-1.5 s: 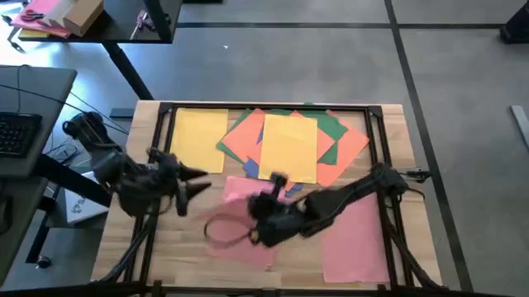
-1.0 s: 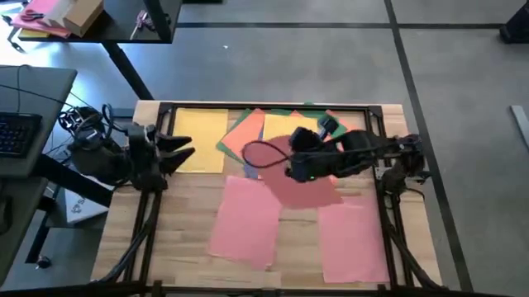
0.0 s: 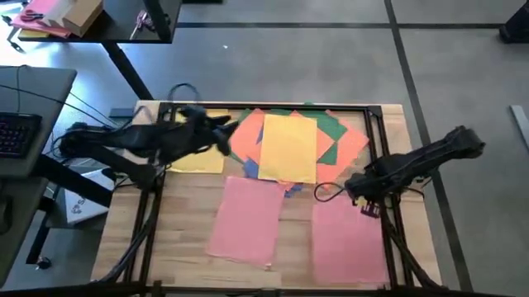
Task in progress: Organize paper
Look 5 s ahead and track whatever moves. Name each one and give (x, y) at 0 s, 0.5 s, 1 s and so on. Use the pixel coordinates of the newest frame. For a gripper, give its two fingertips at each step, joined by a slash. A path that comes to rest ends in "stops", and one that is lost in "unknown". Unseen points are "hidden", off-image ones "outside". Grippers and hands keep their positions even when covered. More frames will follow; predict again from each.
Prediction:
pink paper sheet: (347, 240) (349, 240) (352, 239) (351, 235) (347, 225) (345, 231) (347, 234) (347, 234) (347, 234) (349, 235) (352, 235)
left gripper: (239, 123)/(231, 117) (254, 128)/(246, 122) (268, 134)/(261, 127) (280, 143)/(273, 136) (288, 157)/(281, 148) (286, 149)/(280, 141) (282, 137)/(276, 130) (278, 131)/(274, 124) (276, 128)/(271, 120) (273, 130)/(268, 122) (267, 136)/(262, 128)
right gripper: (354, 204)/(356, 200) (349, 201)/(351, 198) (344, 198)/(346, 195) (339, 191)/(342, 187) (336, 177)/(338, 173) (334, 183)/(336, 179) (333, 190)/(333, 184) (327, 193)/(327, 185) (313, 198)/(313, 191) (311, 209)/(310, 202) (313, 219)/(312, 212)

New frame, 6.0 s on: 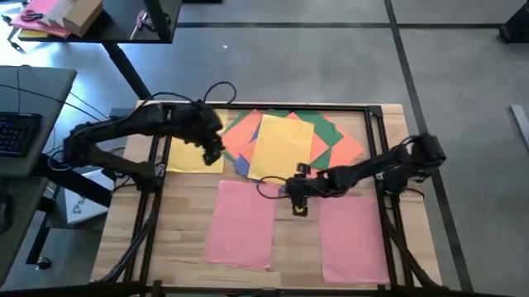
pink paper sheet: (243, 224) (243, 224) (243, 224) (243, 224) (246, 224) (249, 224) (250, 224) (250, 224) (248, 222) (247, 217) (245, 213)
left gripper: (225, 151)/(220, 145) (217, 177)/(212, 169) (216, 194)/(212, 188) (215, 212)/(212, 206) (217, 220)/(214, 214) (219, 221)/(217, 214) (220, 221)/(217, 214) (220, 221)/(218, 214) (223, 221)/(220, 213) (226, 221)/(224, 211) (230, 220)/(227, 210)
right gripper: (293, 202)/(292, 193) (279, 226)/(276, 218) (274, 232)/(272, 225) (270, 237)/(267, 232) (275, 240)/(271, 235) (274, 243)/(270, 237) (266, 245)/(262, 239) (259, 244)/(255, 239) (256, 241)/(252, 236) (256, 237)/(252, 232) (255, 233)/(252, 229)

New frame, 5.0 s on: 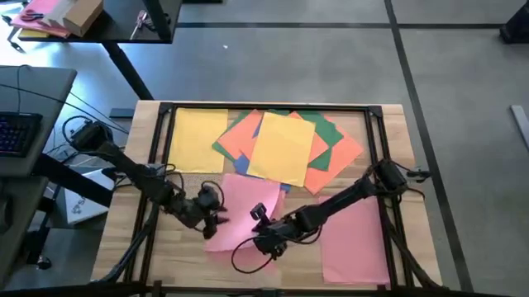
pink paper sheet: (245, 213) (247, 211) (249, 210) (251, 212) (256, 210) (260, 208) (264, 206) (269, 218) (299, 222) (329, 226) (350, 231)
left gripper: (230, 220)/(227, 210) (236, 234)/(232, 224) (243, 247)/(237, 238) (246, 242)/(242, 231) (235, 240)/(238, 228) (240, 216)/(233, 205) (245, 192)/(227, 183) (259, 195)/(245, 183) (244, 172)/(234, 161) (229, 149)/(224, 138) (223, 134)/(219, 124)
right gripper: (255, 233)/(252, 229) (253, 231)/(251, 228) (252, 230)/(250, 227) (251, 231)/(250, 228) (257, 229)/(255, 225) (258, 222)/(258, 219) (259, 215)/(260, 212) (269, 223)/(270, 219) (290, 224)/(290, 221) (311, 225)/(310, 222) (331, 225)/(330, 222)

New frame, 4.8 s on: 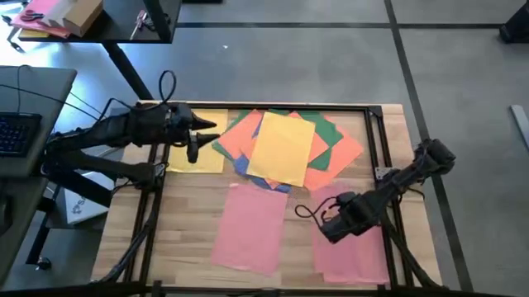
pink paper sheet: (347, 229) (353, 235) (355, 238) (352, 237) (355, 236) (352, 239) stops
left gripper: (221, 135)/(217, 125) (226, 133)/(222, 123) (230, 133)/(225, 124) (231, 131)/(226, 122) (233, 130)/(229, 120) (234, 132)/(230, 122) (234, 134)/(230, 124) (229, 136)/(226, 125) (226, 151)/(223, 141) (225, 153)/(222, 143) (222, 154)/(220, 144)
right gripper: (323, 226)/(322, 223) (342, 224)/(341, 221) (347, 222)/(346, 219) (344, 214)/(343, 211) (346, 211)/(345, 208) (340, 215)/(340, 212) (340, 215)/(339, 208) (320, 202)/(318, 194) (300, 214)/(300, 206) (305, 214)/(305, 207) (301, 211)/(301, 204)

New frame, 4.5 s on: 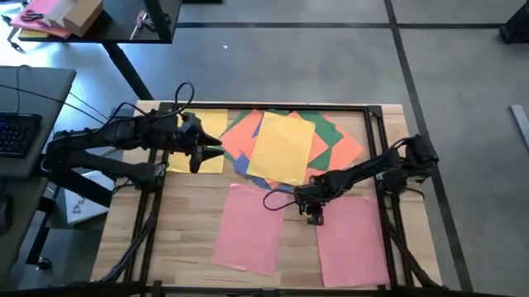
pink paper sheet: (250, 229) (250, 229) (250, 229) (250, 229) (250, 229) (250, 229) (252, 230) (257, 234) (262, 238) (261, 236) (260, 235)
left gripper: (225, 153)/(222, 143) (222, 154)/(220, 144) (209, 172)/(206, 163) (206, 195)/(203, 186) (205, 212)/(203, 204) (209, 221)/(207, 214) (212, 226)/(211, 219) (214, 226)/(212, 219) (217, 226)/(214, 219) (217, 227)/(215, 220) (221, 229)/(219, 222)
right gripper: (305, 214)/(305, 207) (301, 211)/(301, 204) (293, 226)/(292, 218) (291, 233)/(289, 226) (289, 238)/(286, 232) (285, 243)/(282, 237) (285, 247)/(282, 242) (290, 253)/(286, 247) (294, 259)/(291, 253) (295, 270)/(293, 264) (292, 276)/(290, 269)

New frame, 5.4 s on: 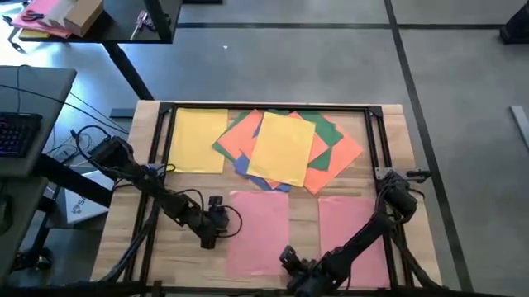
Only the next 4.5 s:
pink paper sheet: (258, 233) (257, 231) (258, 229) (259, 230) (263, 224) (272, 206) (274, 197) (262, 219) (250, 240) (250, 240)
left gripper: (227, 231)/(226, 224) (228, 231)/(226, 224) (228, 231)/(226, 224) (228, 231)/(226, 224) (222, 225)/(220, 218) (213, 201)/(210, 192) (211, 181)/(207, 170) (213, 199)/(209, 190) (215, 218)/(212, 210) (217, 235)/(216, 229)
right gripper: (286, 274)/(283, 267) (272, 260)/(269, 254) (267, 251)/(264, 246) (268, 249)/(265, 245) (271, 243)/(269, 239) (280, 224)/(279, 219) (290, 208)/(290, 202) (293, 219)/(292, 212) (296, 230)/(293, 222) (279, 247)/(275, 241)

